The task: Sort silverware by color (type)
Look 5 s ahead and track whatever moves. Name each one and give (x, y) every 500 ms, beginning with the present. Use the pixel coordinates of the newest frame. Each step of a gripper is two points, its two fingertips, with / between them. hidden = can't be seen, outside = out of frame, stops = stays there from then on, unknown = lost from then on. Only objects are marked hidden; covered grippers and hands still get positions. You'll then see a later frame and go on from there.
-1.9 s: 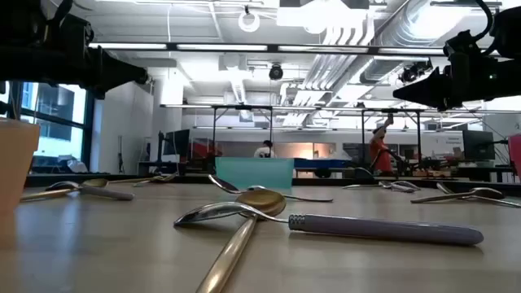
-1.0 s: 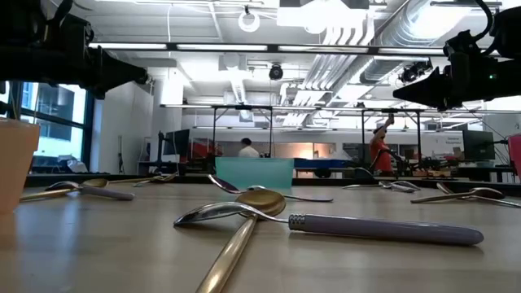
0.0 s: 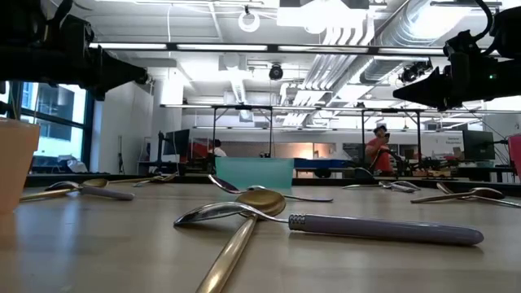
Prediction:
iridescent purple spoon: (267, 194) (267, 194) (267, 194) (267, 194) (267, 194) (268, 193) (266, 175) (260, 149) hidden hidden hidden
robot's left gripper: (145, 73)/(145, 73) (145, 72)/(145, 72) (145, 70)/(145, 70) (144, 79)/(144, 79) (144, 84)/(144, 84) stops
robot's right gripper: (393, 95)/(393, 95) (395, 62)/(395, 62) (366, 47)/(366, 47) (306, 94)/(306, 95) (265, 155)/(272, 160) (272, 199)/(277, 199) (277, 191)/(277, 191) (263, 119)/(263, 119) (260, 136)/(260, 136) (263, 166)/(263, 166) (262, 169)/(264, 169)

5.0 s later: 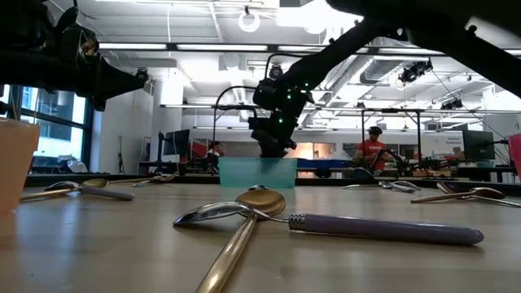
robot's left gripper: (144, 84)/(144, 84) (138, 77)/(138, 77) (143, 91)/(143, 91) (140, 122)/(139, 122) (112, 169)/(99, 166) (96, 200)/(80, 201) (121, 169)/(117, 169) (23, 75)/(13, 73) outside outside outside
robot's right gripper: (262, 169)/(264, 169) (241, 143)/(241, 143) (256, 94)/(256, 94) (286, 88)/(286, 88) (286, 87)/(286, 87) (286, 87)/(286, 87) (286, 87)/(286, 87) (287, 88)/(287, 88) stops

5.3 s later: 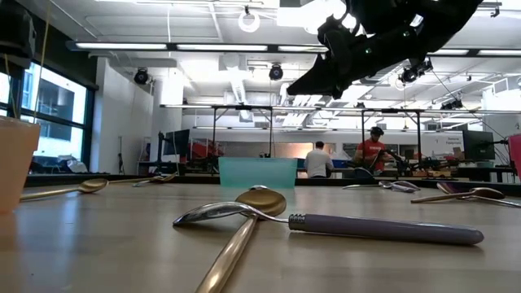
robot's left gripper: outside outside outside (25, 104)/(25, 104) (64, 108)/(64, 108) (121, 60)/(121, 60) (170, 73)/(170, 73) (185, 80)/(185, 80) (194, 88)/(194, 88) (194, 96)/(194, 96) (193, 101)/(193, 101)
robot's right gripper: (288, 92)/(288, 92) (287, 89)/(287, 89) (286, 87)/(286, 87) (286, 87)/(286, 87) (287, 88)/(287, 88) (287, 89)/(287, 89) (288, 91)/(288, 91) (313, 107)/(313, 107) (406, 142)/(406, 143) (452, 191)/(443, 190) (454, 208)/(453, 207)

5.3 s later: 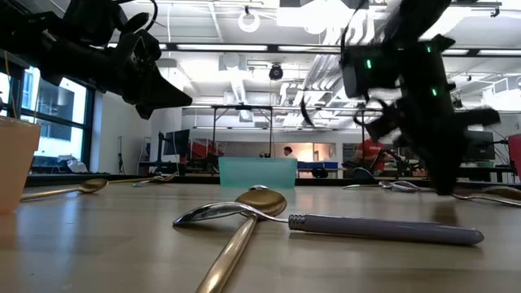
gold spoon: (472, 191) (472, 109) (487, 63) hidden hidden hidden hidden hidden hidden hidden hidden
iridescent purple spoon: (383, 186) (383, 186) (383, 186) (383, 186) (383, 186) (383, 186) (383, 186) (383, 186) (383, 186) (385, 182) (372, 160)
robot's left gripper: (193, 101)/(193, 101) (192, 102)/(192, 102) (192, 102)/(192, 102) (192, 102)/(192, 102) (190, 107)/(190, 107) (186, 106)/(186, 106) (184, 105)/(184, 105) (183, 114)/(183, 114) (182, 118)/(182, 118) stops
robot's right gripper: (445, 194)/(445, 194) (454, 82)/(454, 82) outside outside outside (466, 99)/(467, 100) (378, 144)/(378, 144) (377, 170)/(377, 169) (379, 188)/(379, 187) (379, 188)/(379, 188) (375, 160)/(375, 160)

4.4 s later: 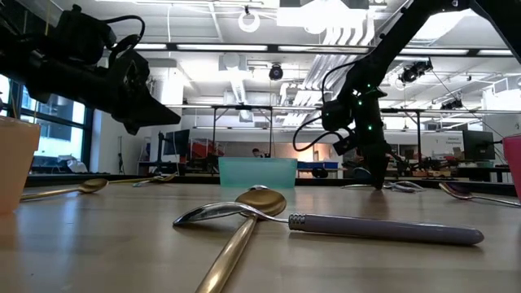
iridescent purple spoon: (384, 186) (386, 168) (317, 125) (294, 135) (271, 146) hidden hidden hidden hidden hidden hidden
robot's left gripper: (181, 120)/(181, 120) (181, 118)/(181, 118) (181, 118)/(181, 118) (181, 118)/(181, 118) (181, 118)/(181, 118) (181, 119)/(181, 119) (184, 117)/(184, 117) (179, 126)/(179, 126) (171, 139)/(171, 139) (148, 146)/(149, 146) (139, 170)/(140, 172)
robot's right gripper: (379, 189)/(379, 188) (381, 170)/(381, 170) (313, 125)/(313, 125) (267, 140)/(267, 140) (262, 151)/(262, 151) (260, 153)/(262, 154) (249, 115)/(249, 115) (212, 108)/(212, 108) (263, 90)/(263, 90) (310, 86)/(310, 86) (313, 90)/(313, 90)

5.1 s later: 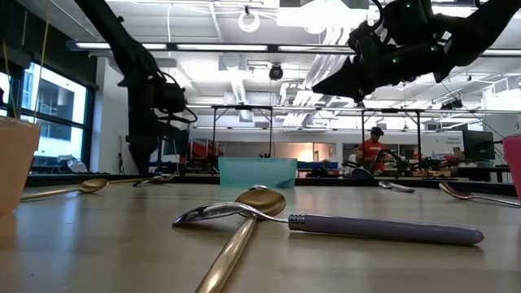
gold spoon: (140, 180) (140, 180) (140, 180) (140, 180) (140, 165) (152, 133) (206, 84) (225, 63) (228, 65) (258, 47) hidden
orange plastic bin: (15, 164) (20, 164) (22, 164) stops
robot's left gripper: (143, 172)/(144, 175) (142, 176)/(143, 178) (135, 171)/(135, 172) (129, 182)/(129, 185) (130, 175)/(130, 176) (148, 140)/(148, 140) (212, 84)/(212, 83) (228, 69)/(228, 68) (233, 70)/(233, 67) (228, 82)/(227, 75) (219, 89)/(219, 83)
robot's right gripper: (313, 90)/(313, 90) (313, 90)/(313, 90) (314, 93)/(314, 93) (314, 93)/(314, 93) (314, 93)/(314, 93) (312, 90)/(312, 90) (266, 65)/(266, 67) (227, 44)/(232, 57) (222, 56)/(222, 56) (250, 41)/(250, 41) outside

